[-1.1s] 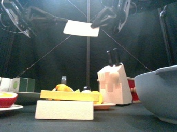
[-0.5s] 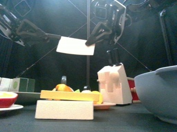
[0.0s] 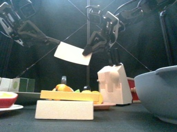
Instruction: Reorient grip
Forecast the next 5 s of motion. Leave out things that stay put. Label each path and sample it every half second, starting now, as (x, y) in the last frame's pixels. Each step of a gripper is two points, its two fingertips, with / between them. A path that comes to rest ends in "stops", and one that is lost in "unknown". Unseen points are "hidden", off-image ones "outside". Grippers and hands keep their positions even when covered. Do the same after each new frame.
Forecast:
toy cleaver with black handle: (70, 52) (71, 52) (71, 48) (71, 50) (63, 58) (63, 59) (64, 58) (66, 58) (67, 56) (69, 54) (66, 54)
left gripper: (49, 44)/(50, 42) (54, 40)/(55, 39) (58, 37)/(59, 36) (48, 50)/(49, 48) (38, 59)/(39, 57) (35, 60)/(35, 59) (34, 59)/(32, 59) (34, 58)/(30, 59) (35, 56)/(33, 56) (37, 53)/(39, 51) (38, 47)/(40, 49)
right gripper: (83, 55)/(85, 54) (83, 57)/(84, 57) (82, 54)/(83, 53) (81, 48)/(83, 47) (75, 55)/(76, 55) (75, 56)/(76, 56) (76, 55)/(77, 54) (77, 54)/(79, 53) (79, 52)/(80, 51) (80, 50)/(82, 50) (78, 50)/(79, 50)

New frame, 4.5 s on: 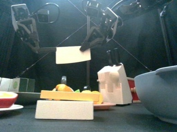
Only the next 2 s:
toy cleaver with black handle: (69, 54) (66, 54) (63, 54) (62, 54) (62, 55)
left gripper: (37, 53)/(39, 51) (38, 47)/(40, 49) (40, 41)/(41, 46) (37, 49)/(40, 53) (37, 52)/(38, 53)
right gripper: (80, 50)/(82, 50) (78, 50)/(79, 50) (75, 51)/(76, 50) (75, 51)/(76, 51) (74, 52)/(76, 52)

